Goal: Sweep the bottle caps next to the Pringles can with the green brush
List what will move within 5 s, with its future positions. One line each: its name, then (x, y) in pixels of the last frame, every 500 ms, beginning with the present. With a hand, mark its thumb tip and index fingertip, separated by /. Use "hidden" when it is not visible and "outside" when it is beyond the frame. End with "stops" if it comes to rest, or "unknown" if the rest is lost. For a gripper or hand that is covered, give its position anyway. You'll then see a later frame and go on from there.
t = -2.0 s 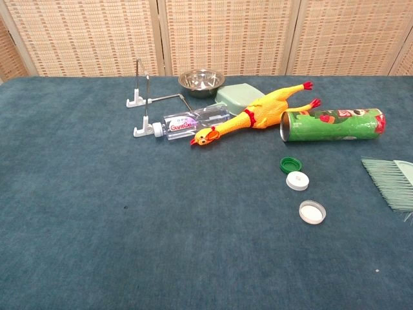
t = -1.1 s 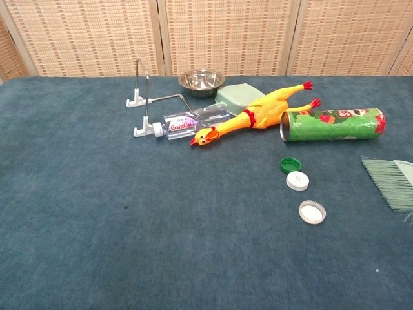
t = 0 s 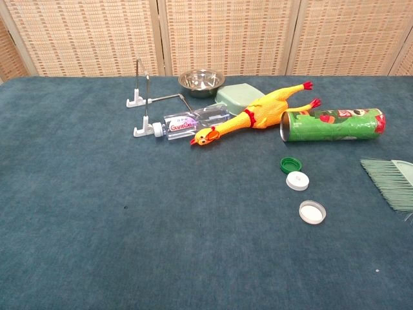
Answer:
green brush: (403, 183) (402, 183) (398, 177) (375, 155) (311, 166) (277, 179) (299, 170) (332, 165) (388, 157) (381, 141) (327, 176)
green bottle cap: (290, 165) (290, 165) (290, 165) (290, 165) hidden hidden hidden hidden (341, 154) (341, 154) hidden
translucent bottle cap: (312, 212) (312, 212) (312, 212) (312, 212) (312, 212) (313, 212) (315, 213) (320, 216) (320, 216) (320, 216) hidden
right robot hand: outside outside outside outside (346, 101)/(307, 76) (293, 118)/(253, 101) (314, 112)/(273, 98) (345, 109)/(303, 98) (401, 101)/(364, 88) (408, 79)/(372, 62) (340, 110)/(294, 92)

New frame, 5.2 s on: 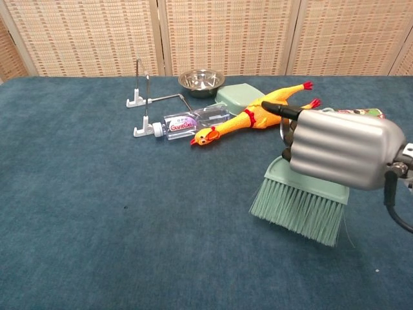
green brush: (305, 189) (318, 187) (339, 171) (368, 156) (378, 140) (340, 134) (294, 148) (294, 157) (318, 158) (347, 152) (368, 145)
right robot hand: (313, 122)/(263, 105) (326, 127)/(269, 117) (349, 116)/(290, 109) (384, 102)/(325, 95) (402, 81)/(347, 69) (365, 72)/(312, 55) (312, 91)/(252, 78) (311, 104)/(254, 95) (336, 106)/(280, 99) (363, 100)/(307, 95) (386, 92)/(329, 85)

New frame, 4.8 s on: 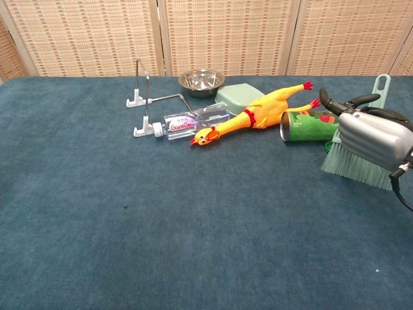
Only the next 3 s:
green brush: (363, 149) (375, 139) (382, 136) (389, 181) (402, 206) stops
right robot hand: (379, 96)/(322, 91) (396, 85)/(340, 76) (412, 76)/(380, 50) (412, 115)/(410, 84) outside outside outside

